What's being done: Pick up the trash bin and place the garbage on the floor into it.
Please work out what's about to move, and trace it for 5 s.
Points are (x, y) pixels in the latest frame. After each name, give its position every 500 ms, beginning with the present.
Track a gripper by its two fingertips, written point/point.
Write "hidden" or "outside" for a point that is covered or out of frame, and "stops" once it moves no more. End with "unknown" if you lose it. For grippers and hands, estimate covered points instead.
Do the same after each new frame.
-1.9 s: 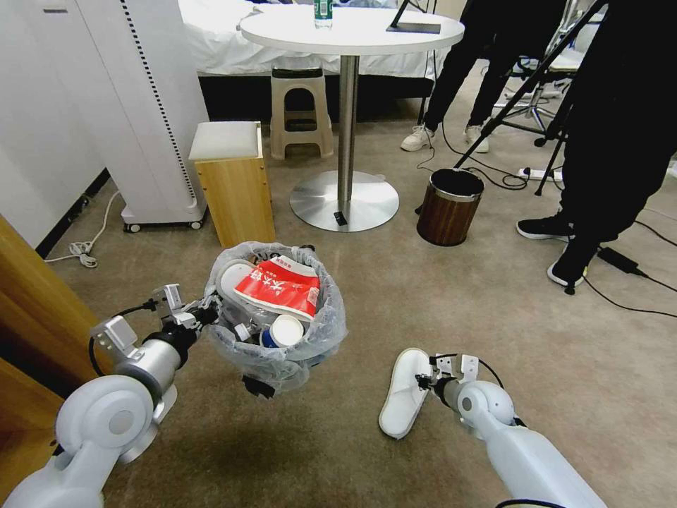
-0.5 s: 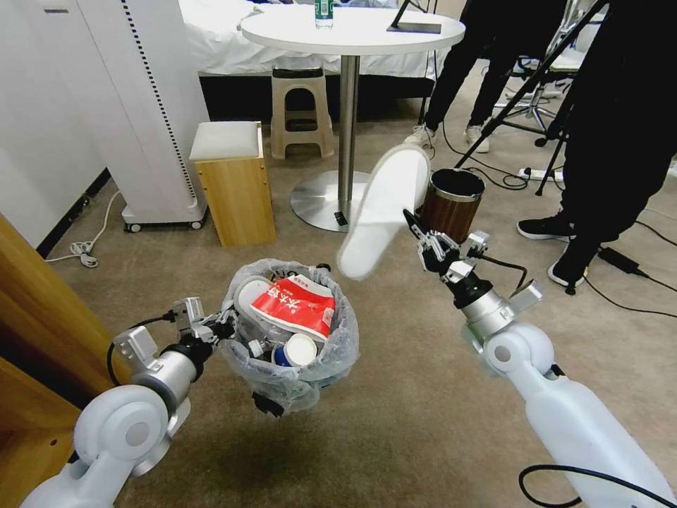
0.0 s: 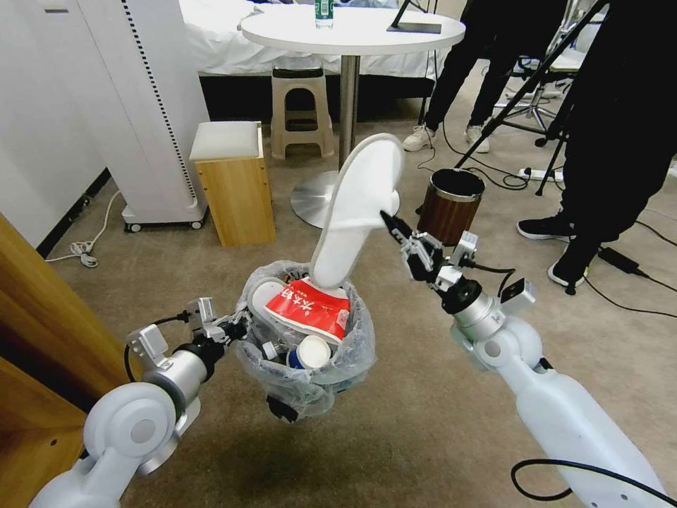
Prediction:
white slipper: (358, 210) (328, 248) (322, 260) (334, 274) (346, 288) (340, 292) (329, 294) (318, 294) (315, 291) (320, 287) (321, 289)
robot's right gripper: (380, 218)/(380, 218) (352, 251)/(352, 251) (344, 265)/(344, 267) (349, 262)/(341, 285) (357, 254)/(345, 292) (358, 257)/(346, 295) (340, 269)/(329, 306) (326, 266)/(313, 302) (322, 264)/(308, 299) (344, 260)/(326, 291) (360, 257)/(343, 291)

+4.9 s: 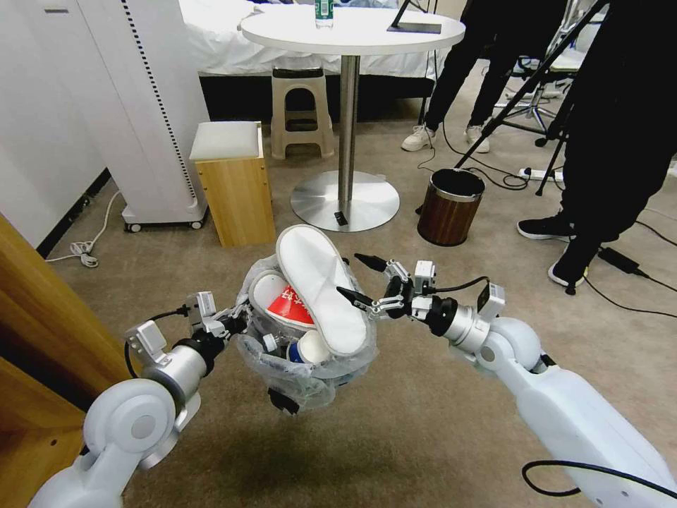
trash bin with plastic liner: (306, 332) (303, 331) (283, 325) (269, 334) (255, 347) (252, 348) (247, 351) (245, 361) (247, 365) stops
white slipper: (322, 289) (318, 289) (291, 278) (274, 287) (260, 301) (260, 307) (262, 316) (265, 328) (268, 331) (271, 332) (275, 333)
robot's left gripper: (258, 297)/(259, 297) (252, 297)/(253, 297) (231, 298)/(232, 297) (205, 310)/(206, 309) (205, 329)/(206, 328) (204, 327)/(205, 326) (204, 326)/(205, 326) (200, 335)/(201, 335) (206, 342)/(207, 341) (202, 344)/(211, 341) (192, 337)/(224, 328)
robot's right gripper: (358, 257)/(341, 290) (374, 238)/(356, 271) (441, 188)/(408, 197) (517, 221)/(475, 217) (528, 247)/(484, 242) (520, 247)/(477, 243) stops

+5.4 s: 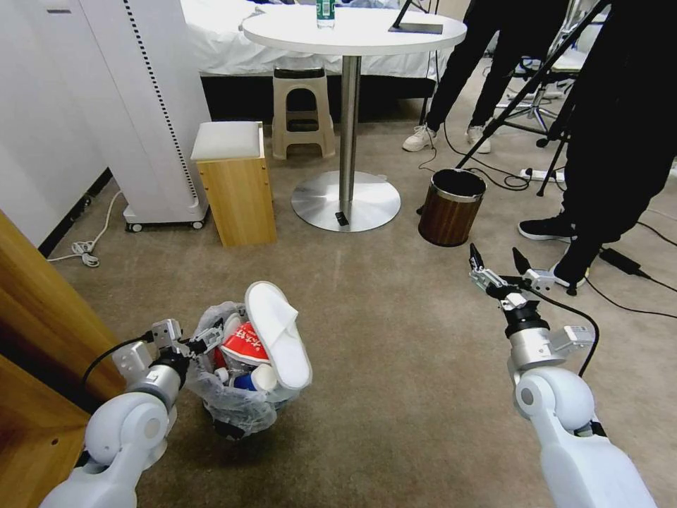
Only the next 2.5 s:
trash bin with plastic liner: (245, 368) (236, 369) (227, 370) (218, 371) stops
white slipper: (278, 334) (259, 334) (240, 334) (221, 334) stops
robot's left gripper: (183, 333)/(223, 321) (168, 309)/(211, 295) (120, 305)/(172, 295) (106, 333)/(162, 334) (99, 338)/(155, 337) (99, 337)/(154, 336)
robot's right gripper: (515, 250)/(473, 246) (515, 256)/(472, 251) (562, 277)/(508, 275) (582, 332)/(523, 329) (570, 335)/(512, 334) (570, 335)/(512, 334)

